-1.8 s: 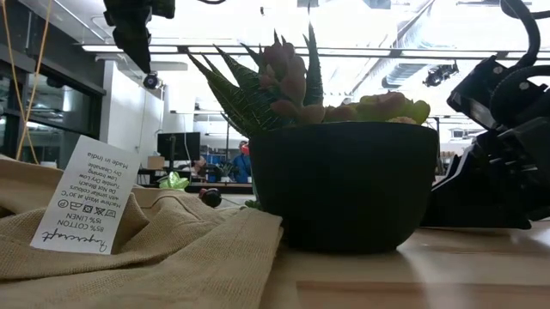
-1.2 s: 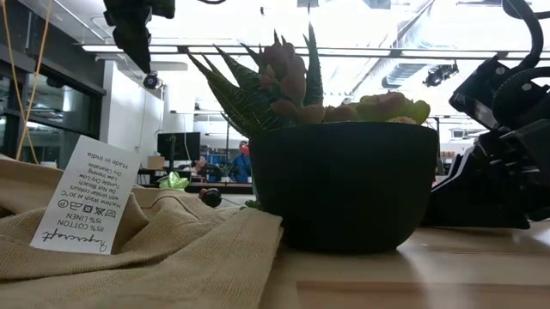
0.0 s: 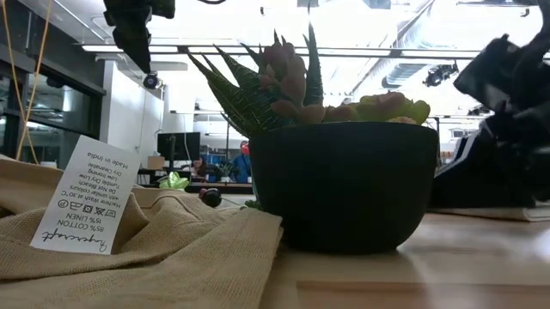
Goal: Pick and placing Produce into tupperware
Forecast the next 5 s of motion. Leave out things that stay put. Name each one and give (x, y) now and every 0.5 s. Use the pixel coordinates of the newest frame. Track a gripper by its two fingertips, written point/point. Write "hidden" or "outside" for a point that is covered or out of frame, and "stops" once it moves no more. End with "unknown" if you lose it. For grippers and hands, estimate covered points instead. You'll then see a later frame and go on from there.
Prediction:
robot's right gripper: (405, 199)/(404, 198) (394, 111)/(394, 112) (363, 29)/(364, 32) (330, 6)/(331, 8) (297, 54)/(299, 56) (285, 96)/(288, 98) (291, 129)/(294, 131) (293, 156)/(296, 157) (296, 158)/(299, 160) (295, 158)/(300, 160) (285, 135)/(290, 138)

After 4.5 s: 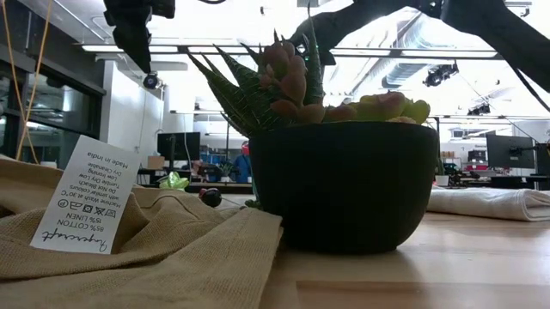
robot's right gripper: (295, 158)/(300, 160) (285, 135)/(290, 138) (296, 69)/(301, 71) (323, 28)/(330, 27) (374, 30)/(378, 35) (392, 28)/(394, 39) (393, 40)/(395, 44) (374, 89)/(379, 92) (392, 140)/(398, 141) (445, 153)/(449, 154) (452, 146)/(463, 147)

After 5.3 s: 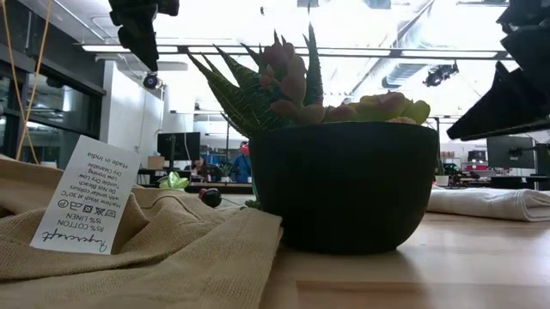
robot's right gripper: (450, 133)/(460, 135) (442, 127)/(445, 132) (410, 143)/(411, 148) (394, 160)/(397, 163) (381, 167)/(385, 171) (379, 163)/(383, 168) (377, 158)/(381, 164) (377, 163)/(382, 169) (372, 172)/(379, 175) (363, 183)/(371, 187) (358, 192)/(367, 194)

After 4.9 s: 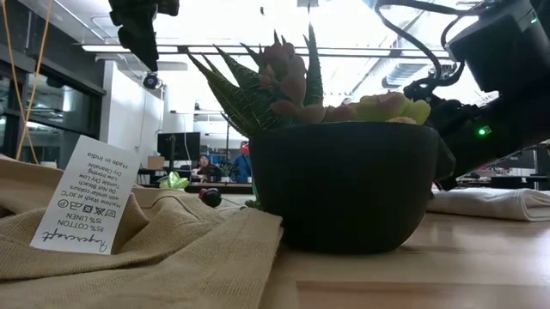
robot's right gripper: (358, 190)/(367, 193) (360, 196)/(369, 197) (356, 200)/(365, 201) (358, 201)/(364, 202) (358, 201)/(364, 202) (354, 202)/(359, 203) (353, 202)/(358, 203) (353, 202)/(357, 203) (337, 172)/(340, 176) (328, 109)/(331, 117) (346, 42)/(349, 50)

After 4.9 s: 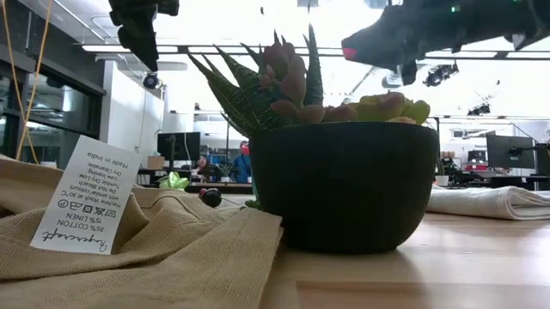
small red produce: (351, 53) (340, 40) hidden hidden hidden hidden hidden hidden hidden hidden hidden
robot's right gripper: (343, 45)/(345, 54) (341, 22)/(343, 28) (308, 45)/(311, 50) (289, 81)/(293, 86) (291, 119)/(295, 123) (288, 141)/(292, 145) (285, 151)/(289, 155) (285, 154)/(287, 157) (285, 155)/(286, 157) (286, 156)/(288, 157) (278, 134)/(282, 139)

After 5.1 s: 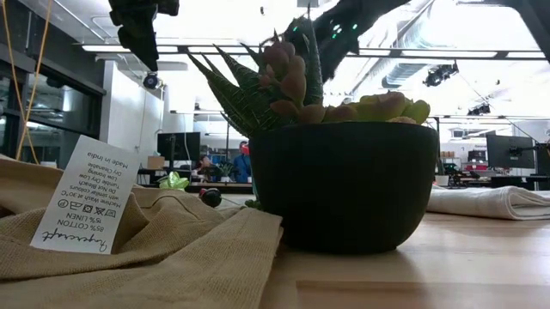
robot's left gripper: (155, 70)/(155, 60) (155, 70)/(155, 60) (155, 70)/(155, 60) (155, 70)/(155, 60) (166, 67)/(168, 56) (152, 44)/(151, 13) (168, 59)/(173, 39) (106, 68)/(111, 49) (98, 19)/outside (64, 19)/outside (11, 69)/(40, 54)
robot's right gripper: (277, 117)/(281, 124) (296, 41)/(299, 48) outside outside outside outside outside outside outside outside outside

